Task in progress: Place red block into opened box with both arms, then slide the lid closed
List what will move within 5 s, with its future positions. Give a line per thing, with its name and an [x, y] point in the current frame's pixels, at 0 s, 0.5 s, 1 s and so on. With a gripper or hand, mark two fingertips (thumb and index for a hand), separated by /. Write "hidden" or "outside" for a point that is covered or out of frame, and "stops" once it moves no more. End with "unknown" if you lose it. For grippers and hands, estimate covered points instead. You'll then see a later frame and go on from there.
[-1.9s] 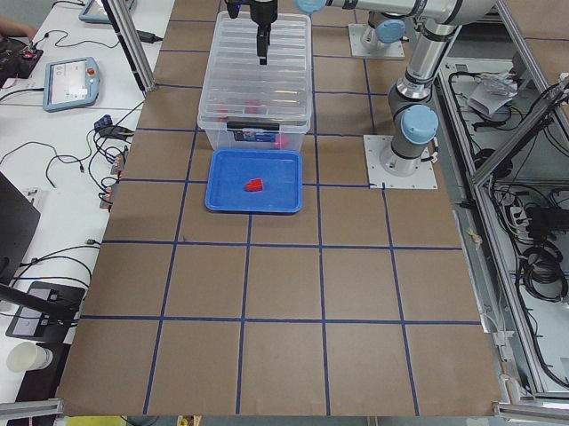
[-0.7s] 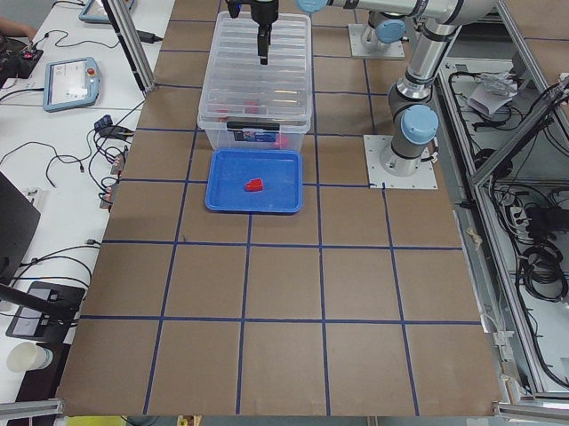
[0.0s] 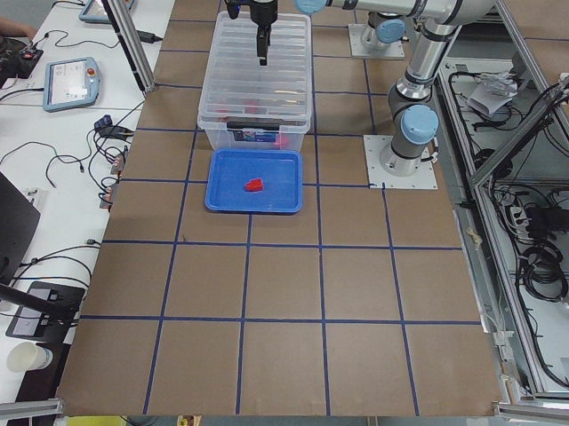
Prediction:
red block: [254, 185] [254, 185] [254, 185] [254, 185] [254, 185] [254, 185] [254, 185] [254, 185] [253, 171] [250, 140] [248, 108]
clear plastic lid: [259, 68] [259, 67] [259, 55] [260, 45] [260, 37] stops
robot's left gripper: [264, 66]/[267, 48] [262, 68]/[265, 50] [258, 112]/[254, 90] [258, 168]/[254, 145] [257, 189]/[253, 166] [259, 192]/[255, 171] [259, 195]/[256, 176] [260, 195]/[257, 177] [257, 188]/[256, 180] [251, 166]/[249, 158] [252, 116]/[251, 108]
robot's right gripper: [264, 15]/[265, 3] [265, 20]/[266, 7] [265, 14]/outside [265, 6]/outside [266, 0]/outside outside outside outside outside outside outside

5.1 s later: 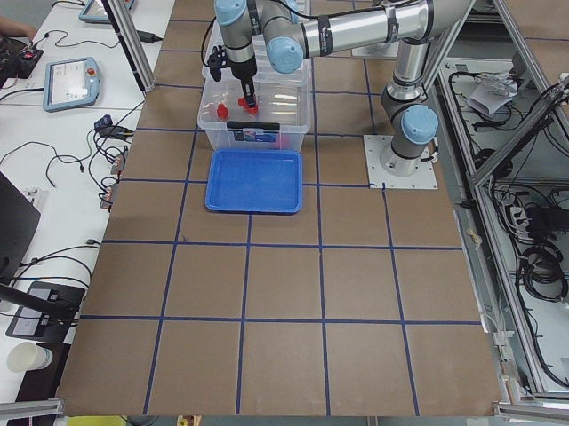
red block: [247, 102] [247, 107] [247, 111] [246, 115] hidden hidden hidden hidden hidden hidden hidden
robot's left gripper: [253, 110]/[252, 103] [254, 108]/[253, 101] [252, 116]/[252, 109] [251, 123]/[251, 116] [253, 129]/[253, 122] [251, 132]/[251, 123] [246, 117]/[246, 99] [251, 96]/[251, 77] [261, 75]/[261, 57] [264, 73]/[265, 56] [265, 74]/[266, 57]

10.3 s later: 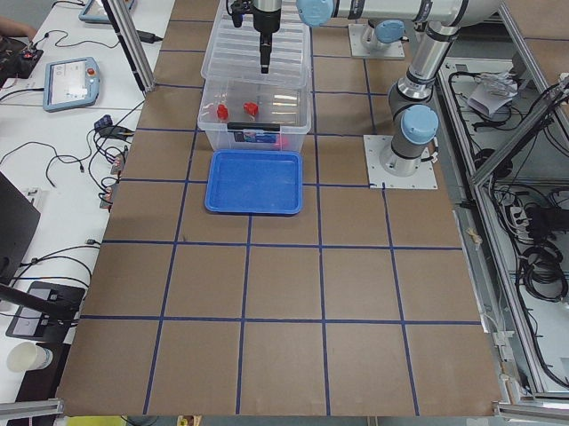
clear plastic lid: [260, 34] [260, 34] [260, 34] [260, 34] [260, 34] [260, 36] [259, 43] [258, 49] [258, 57] [257, 64] [256, 68]
robot's right gripper: outside outside outside outside outside outside outside [274, 4]/outside [272, 11]/[271, 1] [270, 14]/[268, 3] outside

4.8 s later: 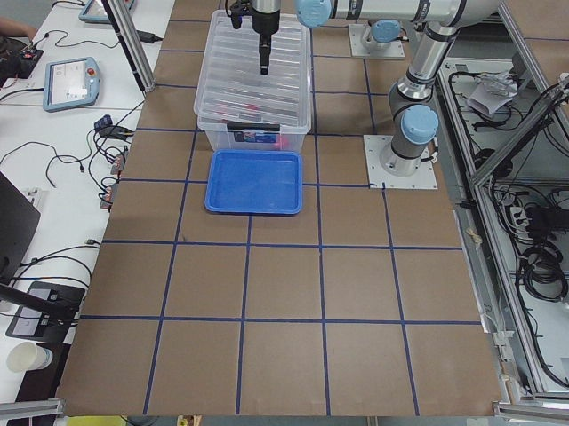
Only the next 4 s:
human hand: [30, 40]/[35, 38] [19, 40]/[24, 39] [8, 41]/[13, 40] outside outside outside outside [24, 46]/[31, 45] [24, 46]/[31, 45]
robot's right gripper: [267, 10]/outside outside outside stops

